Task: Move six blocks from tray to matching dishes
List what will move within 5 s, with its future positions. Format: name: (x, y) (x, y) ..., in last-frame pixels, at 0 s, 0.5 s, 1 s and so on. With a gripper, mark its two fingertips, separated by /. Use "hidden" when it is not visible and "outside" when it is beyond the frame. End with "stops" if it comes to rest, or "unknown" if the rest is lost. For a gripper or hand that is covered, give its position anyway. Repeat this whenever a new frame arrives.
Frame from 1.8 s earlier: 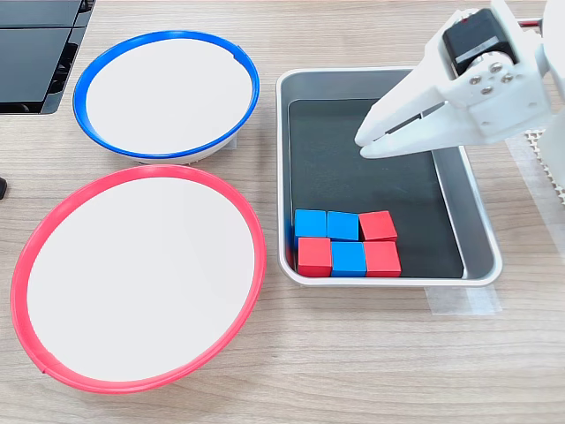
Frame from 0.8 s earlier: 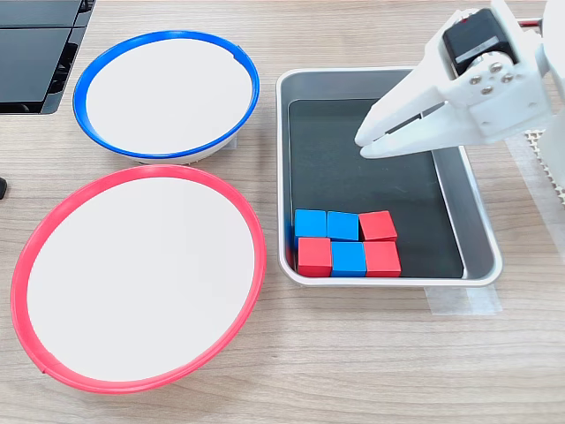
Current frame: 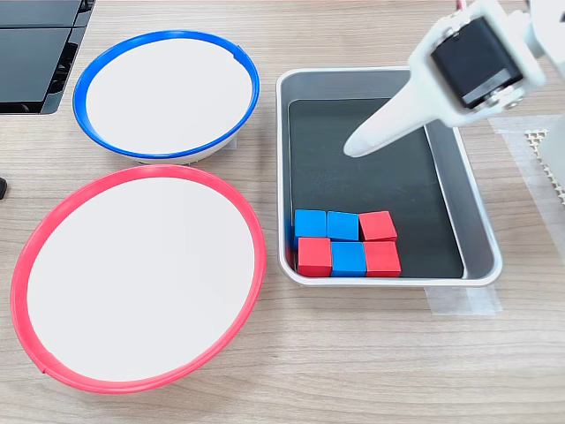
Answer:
blue block: (310, 228) (329, 222) (349, 215) (357, 212) (358, 210) (359, 208) (343, 175) (232, 98) (160, 93) (155, 114) (155, 114)
blue block: (343, 229) (361, 226) (379, 223) (387, 222) (389, 222) (390, 222) (396, 222) stops
blue block: (348, 260) (361, 259) (374, 258) (380, 258) stops
red block: (314, 258) (328, 254) (342, 250) (347, 248) stops
red block: (377, 229) (394, 228) (412, 227) (420, 226) (421, 227) (423, 227) (431, 229) (436, 230) stops
red block: (381, 260) (396, 259) (410, 258) (416, 258) stops
gripper: (343, 159)/(343, 159) (287, 236)/(287, 236) (297, 245)/(297, 245) (351, 172)/(351, 172) (371, 169)/(371, 184) (357, 187)/(358, 209) (355, 192)/(356, 206) (223, 54)/(221, 55) (189, 94)/(160, 105) (348, 157)/(339, 174) (357, 217)/(345, 245)

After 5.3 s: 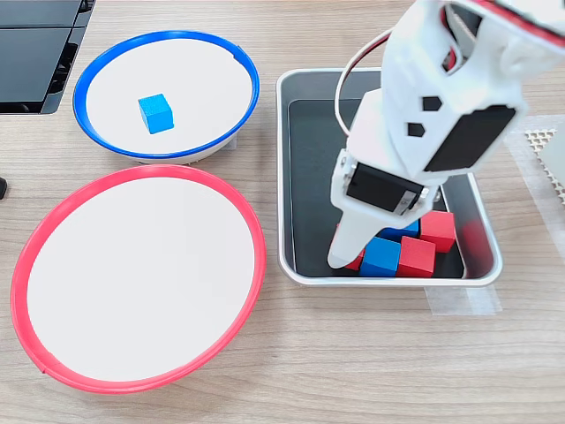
blue block: (400, 222) (400, 222) (400, 222) (400, 222) (400, 222) (400, 222) (398, 221) (342, 160) (205, 90) (183, 111) (185, 119)
red block: (348, 247) (236, 238) (146, 245) (139, 304) stops
red block: (416, 258) (416, 258) (416, 258) (416, 258) (416, 258) (417, 258) (425, 257) stops
gripper: (349, 229)/(340, 253) (247, 171)/(245, 173) (146, 231)/(120, 242) (331, 162)/(330, 163) (386, 193)/(385, 210) (397, 196)/(397, 219) (394, 207)/(395, 231) (375, 165)/(375, 167) (187, 82)/(185, 83) (234, 113)/(229, 116) (394, 223)/(374, 231)

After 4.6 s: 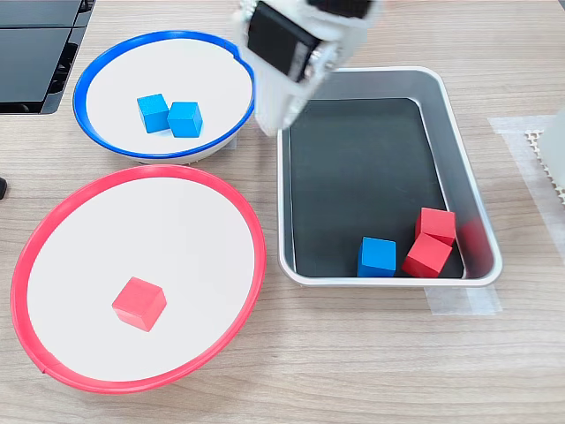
blue block: (185, 119) (185, 119) (185, 119) (185, 119) (182, 119) (179, 119) (173, 118) stops
blue block: (377, 259) (376, 259) (375, 259) (374, 260) (303, 200) (232, 140) (201, 116) stops
red block: (435, 228) (435, 228) (435, 227) (435, 227) (435, 227) (435, 227) (435, 227) (435, 227) (435, 227) (424, 224) (383, 211)
gripper: (271, 133)/(270, 133) (402, 228)/(371, 235) (398, 241)/(367, 242) (387, 262)/(367, 263) (343, 172)/(340, 172) (223, 92)/(210, 89) (298, 121)/(295, 122) (450, 179)/(450, 179) (450, 204)/(455, 226) (441, 207)/(447, 225) (389, 194)/(391, 208)

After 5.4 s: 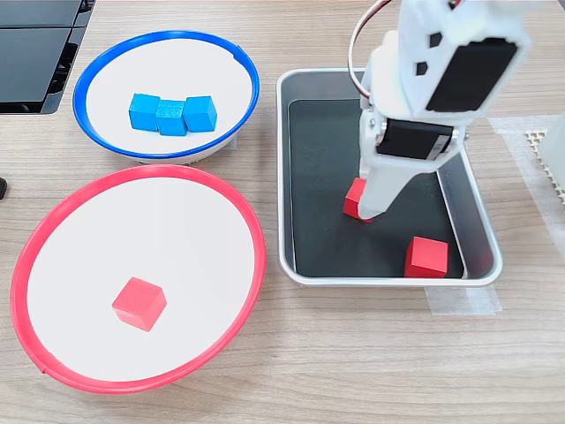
red block: (139, 304) (139, 304) (139, 304) (138, 303) (131, 300) (131, 300) (131, 300) (131, 300) (128, 303) stops
red block: (364, 201) (362, 196) (324, 201) (178, 251) (173, 296) (173, 296) (173, 296) (173, 296) (173, 301) (172, 307) (170, 311)
red block: (426, 259) (426, 259) (426, 259) (426, 259) (426, 259) (426, 259) (429, 259) (436, 260) (320, 255) (172, 249) (143, 254)
gripper: (368, 188)/(367, 207) (363, 187)/(361, 205) (360, 186)/(359, 188) (178, 253)/(162, 263) (359, 160)/(359, 161) (439, 232)/(431, 234) (458, 243)/(417, 241) (451, 258)/(422, 258) (340, 193)/(337, 192) (166, 244)/(135, 240) (261, 111)/(261, 111)

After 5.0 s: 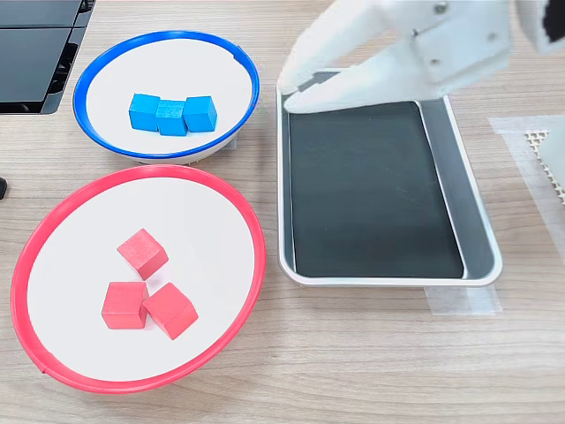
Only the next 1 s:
gripper: (261, 111)/(261, 111) (345, 158)/(345, 158) (348, 161)/(347, 161)

